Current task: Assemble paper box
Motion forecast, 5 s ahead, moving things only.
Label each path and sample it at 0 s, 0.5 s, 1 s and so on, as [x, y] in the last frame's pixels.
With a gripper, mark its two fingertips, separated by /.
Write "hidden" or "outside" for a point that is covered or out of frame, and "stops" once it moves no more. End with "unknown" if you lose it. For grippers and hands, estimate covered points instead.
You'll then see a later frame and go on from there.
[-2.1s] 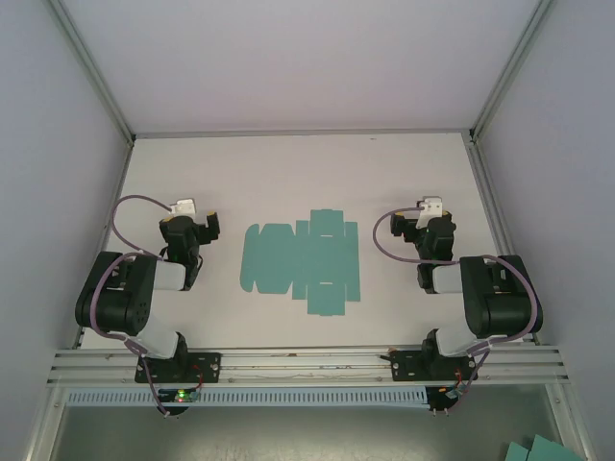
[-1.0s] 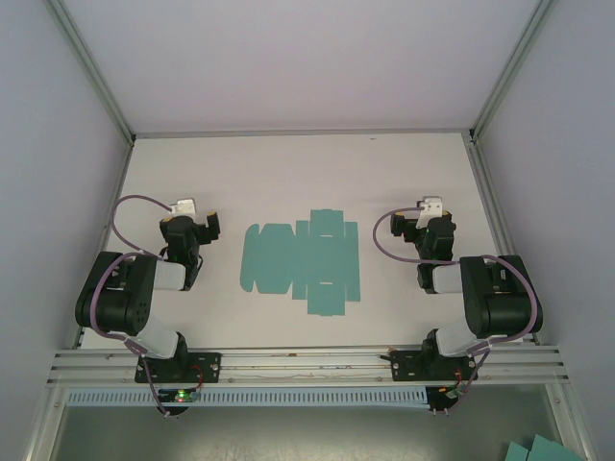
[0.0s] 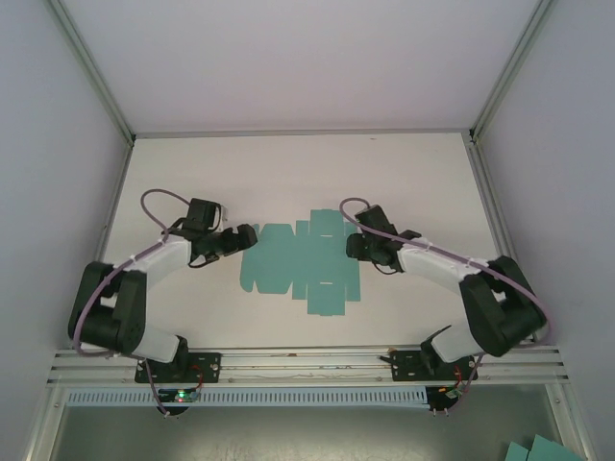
teal paper box blank: [304, 260] [304, 259] [304, 257] [301, 252] [298, 252] [295, 251] stops
robot's left gripper: [228, 248]/[254, 238] [239, 253]/[258, 244] [248, 252]/[263, 244] [293, 244]/[303, 240] [255, 240]/[274, 233] [235, 251]/[256, 244] [237, 248]/[256, 243] [235, 248]/[255, 243] [241, 249]/[259, 243] [285, 237]/[294, 230] [236, 233]/[253, 227]
robot's right gripper: [351, 242]/[364, 244] [350, 251]/[355, 252] [349, 250]/[354, 250] [347, 247]/[351, 247] [338, 243]/[348, 244] stops

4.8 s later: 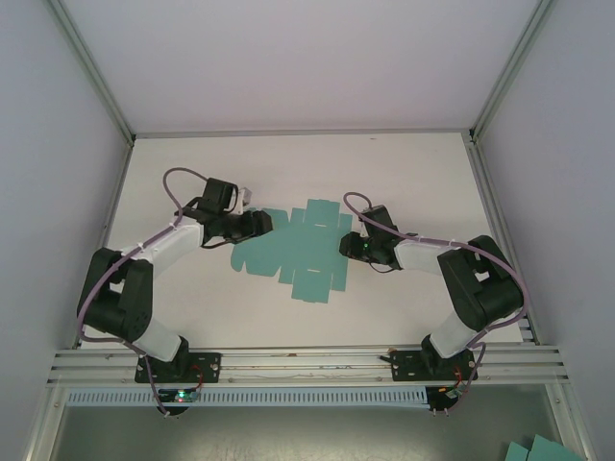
teal paper box blank: [295, 247] [295, 247] [297, 246] [308, 242] [318, 234] [314, 230] [308, 236] [304, 216] [310, 199] [305, 203] [300, 207]
robot's left gripper: [256, 231]/[272, 226] [232, 236]/[249, 229] [239, 237]/[255, 230] [253, 237]/[264, 229] [262, 221]/[269, 214] [290, 210]/[297, 205] [277, 218]/[278, 218] [274, 189]/[275, 189] [265, 186]/[265, 186] [262, 186]/[262, 186] [260, 194]/[261, 194]
robot's right gripper: [340, 244]/[349, 247] [346, 229]/[354, 230] [349, 227]/[349, 227] [356, 221]/[357, 221] [364, 216]/[365, 216] [355, 219]/[355, 219] [353, 228]/[359, 229] [373, 211]/[395, 216] [362, 215]/[372, 212] [367, 211]/[367, 211] [357, 208]/[357, 208]

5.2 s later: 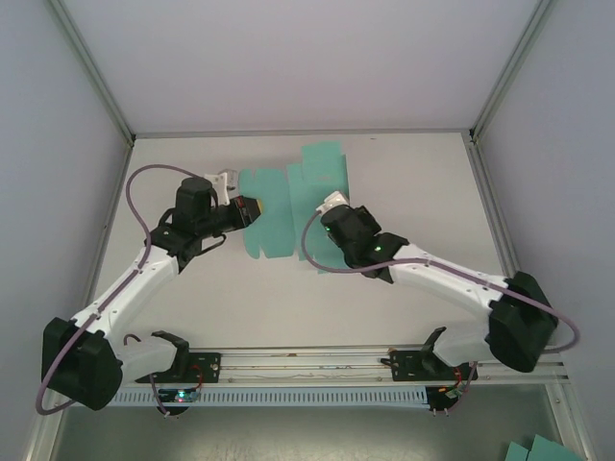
teal paper box blank: [298, 208] [303, 226] [307, 243] [308, 243] [311, 244] [312, 244] [308, 243] [304, 244] stops
robot's left gripper: [260, 205]/[261, 205] [231, 241]/[260, 231] [256, 186]/[282, 176] [271, 178]/[295, 171] [285, 189]/[305, 186] [293, 205]/[309, 202] [301, 201]/[306, 199] [277, 203]/[291, 199] [230, 232]/[250, 227] [251, 219]/[263, 220] [272, 230]/[281, 233]
robot's right gripper: [351, 211]/[352, 210] [346, 211]/[346, 211] [331, 204]/[331, 204] [328, 205]/[328, 204] [328, 204]/[328, 204] [326, 203]/[327, 202] [326, 205]/[327, 205] [325, 206]/[325, 206] [334, 207]/[334, 206] stops

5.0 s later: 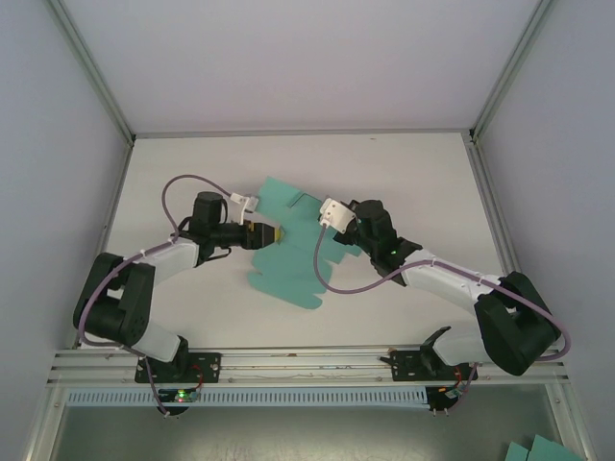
teal paper box blank: [302, 243] [306, 240] [306, 241] [306, 243] [293, 244] [295, 247] [301, 250] [307, 254] stops
robot's left gripper: [272, 230]/[281, 233] [284, 225]/[289, 225] [290, 225]/[290, 225] [284, 219]/[284, 219] [268, 221]/[280, 220] [233, 222]/[262, 219] [229, 195]/[255, 198] [253, 209]/[265, 218] [258, 219]/[261, 221] [273, 228]/[273, 228] [282, 230]/[285, 231]
robot's right gripper: [332, 206]/[333, 205] [336, 207]/[337, 206] [337, 206]/[338, 206] [318, 222]/[318, 221] [320, 218]/[320, 217] [318, 217]/[318, 217] [312, 218]/[312, 218] [313, 218]/[313, 217] [315, 217]/[315, 217] stops

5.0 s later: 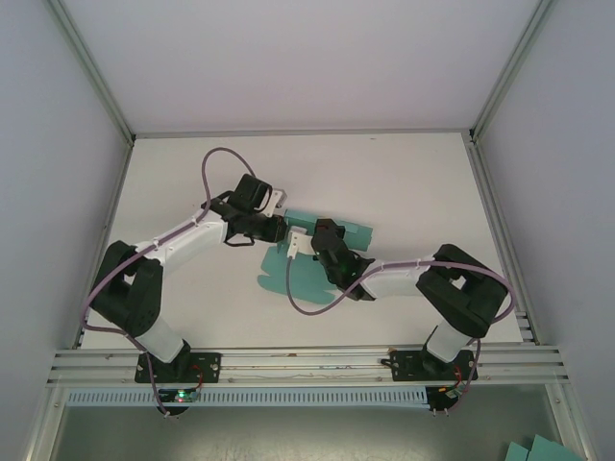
teal paper box blank: [309, 252] [313, 256] [314, 257] [315, 259] [316, 261] [316, 264] [315, 268] [318, 263] [318, 258] [316, 253] [316, 254]
robot's left gripper: [282, 230]/[285, 231] [243, 212]/[275, 217] [226, 217]/[252, 215] [263, 236]/[279, 240] [273, 243]/[289, 252] [286, 239]/[300, 249] [279, 245]/[290, 252] [291, 233]/[304, 246] [302, 224]/[309, 229] [298, 225]/[304, 229] [261, 218]/[279, 224]
robot's right gripper: [318, 219]/[318, 219] [323, 222]/[323, 222] [321, 222]/[321, 222] [321, 224]/[321, 223] [321, 225]/[321, 225] [322, 229]/[322, 229] [322, 242]/[322, 242] [325, 234]/[325, 234] [331, 225]/[331, 225] [329, 224]/[329, 224] [325, 220]/[325, 219]

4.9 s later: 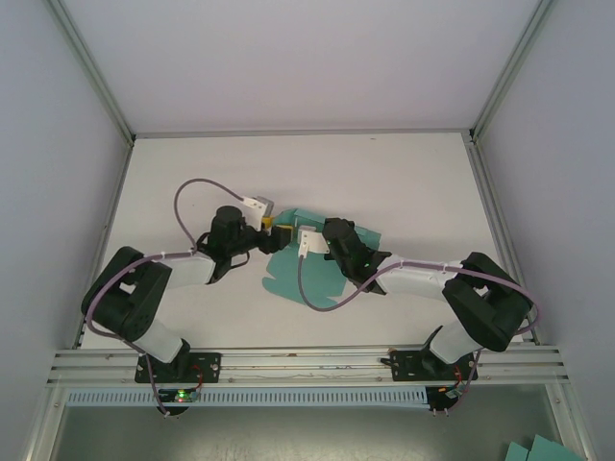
robot's left gripper: [277, 219]/[293, 227] [238, 215]/[262, 215] [246, 214]/[265, 215] [274, 226]/[290, 234] [277, 228]/[293, 238] [270, 226]/[287, 235] [273, 230]/[289, 239] [283, 225]/[298, 236] [291, 222]/[306, 233] [300, 217]/[304, 220] [301, 215]/[303, 216]

